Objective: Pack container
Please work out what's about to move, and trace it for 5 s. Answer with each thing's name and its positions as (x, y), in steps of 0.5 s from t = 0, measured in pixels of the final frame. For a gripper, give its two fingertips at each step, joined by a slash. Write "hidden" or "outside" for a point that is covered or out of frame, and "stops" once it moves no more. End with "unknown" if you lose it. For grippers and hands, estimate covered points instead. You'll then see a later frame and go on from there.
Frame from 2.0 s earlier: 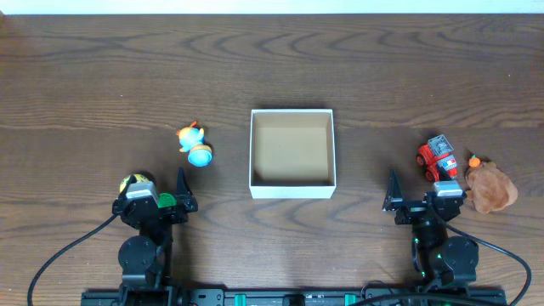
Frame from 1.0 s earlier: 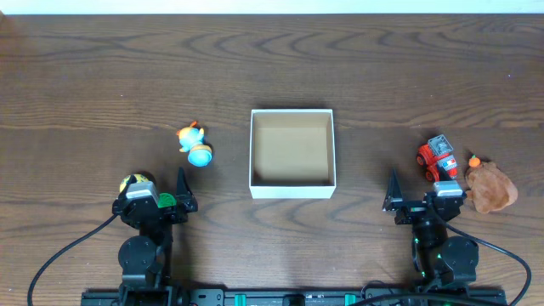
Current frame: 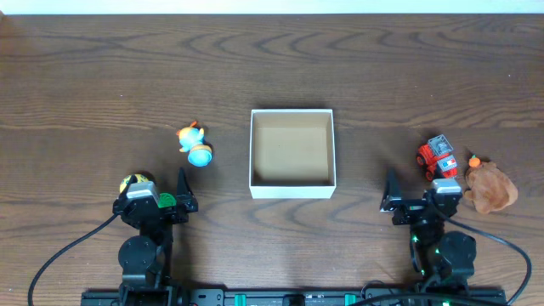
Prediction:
red toy truck: (437, 159) (437, 159) (437, 159) (437, 159) (437, 159) (437, 159) (435, 159) (433, 159) (411, 110) (335, 104) (321, 128)
robot's right gripper: (388, 172)/(431, 171) (389, 152)/(434, 151) (445, 138)/(497, 138) (437, 151)/(479, 141) (422, 157)/(458, 147) (420, 157)/(446, 150) (425, 155)/(442, 151) (423, 153)/(439, 150) (398, 100)/(417, 96) (318, 104)/(336, 102) (300, 138)/(317, 137)

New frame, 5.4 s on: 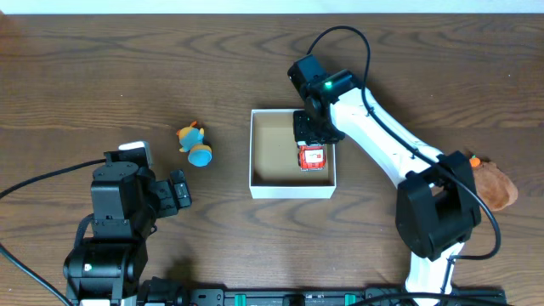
brown plush capybara: (490, 185) (490, 185) (490, 185) (490, 185) (490, 185) (490, 185) (490, 185) (488, 184) (484, 183) (466, 150) (371, 106)
robot's right gripper: (303, 139)/(319, 139) (298, 139)/(325, 139) (297, 138)/(326, 137) (325, 83)/(371, 84) (492, 117)/outside (480, 175)/(528, 182) (476, 176)/(520, 171) (468, 181)/(500, 177) (480, 176)/(492, 176) (464, 137)/(474, 140) (361, 99)/(371, 98)

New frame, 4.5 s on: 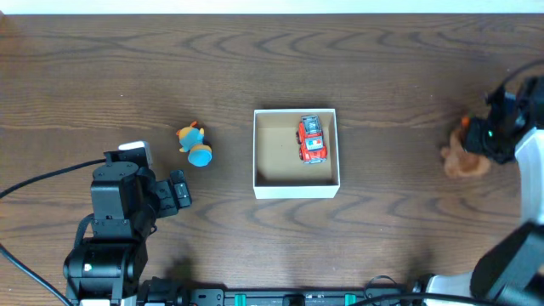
brown plush capybara: (466, 150) (371, 106) (296, 131) (283, 143) (280, 147) stops
robot's left gripper: (132, 182)/(180, 172) (132, 182)/(179, 173) (132, 182)/(180, 173) (133, 185)/(180, 176) (133, 185)/(180, 176) (133, 185)/(180, 176) (133, 185)/(180, 176) (133, 185)/(180, 176) (136, 181)/(180, 168) (144, 130)/(186, 117) (174, 151)/(209, 134)
robot's right gripper: (464, 137)/(474, 140) (361, 99)/(371, 98) (288, 129)/(296, 128) (278, 136)/(285, 136) (265, 137)/(289, 135) (261, 136)/(288, 134) (270, 109)/(312, 105) (405, 112)/(450, 128) (402, 154)/(444, 169) (397, 158)/(437, 173) (395, 158)/(436, 173)

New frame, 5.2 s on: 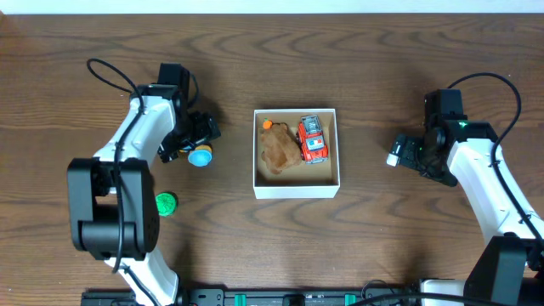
blue and orange toy duck: (195, 144) (195, 144) (210, 130) (236, 119) (271, 133) (272, 144) (271, 148) (282, 149) (318, 170) (313, 174) (313, 176)
robot's left gripper: (177, 156)/(212, 139) (190, 152)/(201, 147) (196, 150)/(196, 149) (240, 123)/(241, 123) (268, 137)/(269, 137) (261, 149)/(272, 150) (265, 150)/(266, 151) (279, 151)/(280, 151) (303, 169)/(304, 170) (302, 169)/(303, 170) (298, 159)/(310, 180)

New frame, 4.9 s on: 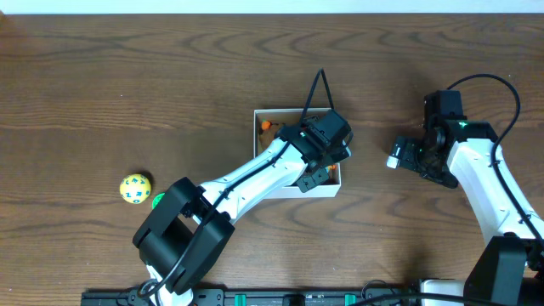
brown plush capybara: (280, 147) (269, 162) (269, 162) (269, 162) (269, 162) (269, 162) (269, 162) (269, 162) (269, 162) (269, 162) hidden
yellow ball with blue marks: (135, 189) (135, 189) (135, 189) (135, 189) (135, 189) (131, 194) (133, 193) (139, 185) (159, 156) hidden (280, 189)
white cardboard box: (297, 153) (291, 166) stops
robot's left gripper: (303, 166)/(308, 175) (294, 151)/(313, 182) (191, 139)/(239, 148) (101, 179)/(138, 148) (125, 190)/(158, 164) (122, 199)/(156, 176) (127, 197)/(147, 183) (135, 190)/(137, 189) (175, 140)/(177, 139) (265, 168)/(267, 169) (279, 186)/(281, 187)

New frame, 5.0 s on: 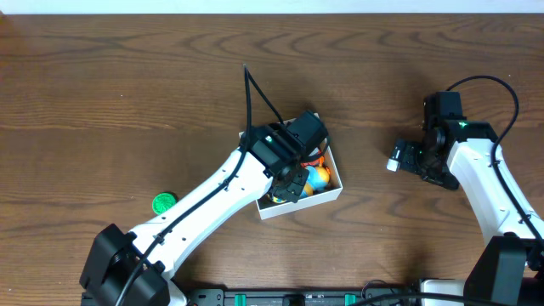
red toy truck: (304, 146) (304, 146) (306, 145) (306, 145) (306, 145) (306, 145) (308, 143) (312, 142) (317, 141) stops
brown plush capybara: hidden hidden hidden hidden (270, 161) (271, 161) (273, 160) (276, 156) (278, 152) stops
robot's left gripper: (279, 186)/(281, 187) (264, 185)/(287, 195) (257, 176)/(281, 187) (254, 173)/(280, 185) (280, 142)/(281, 142) (295, 145)/(295, 146) (303, 141)/(303, 141) (309, 140)/(309, 140) (312, 141)/(312, 142) (294, 151)/(297, 152) (175, 133)/(214, 134)

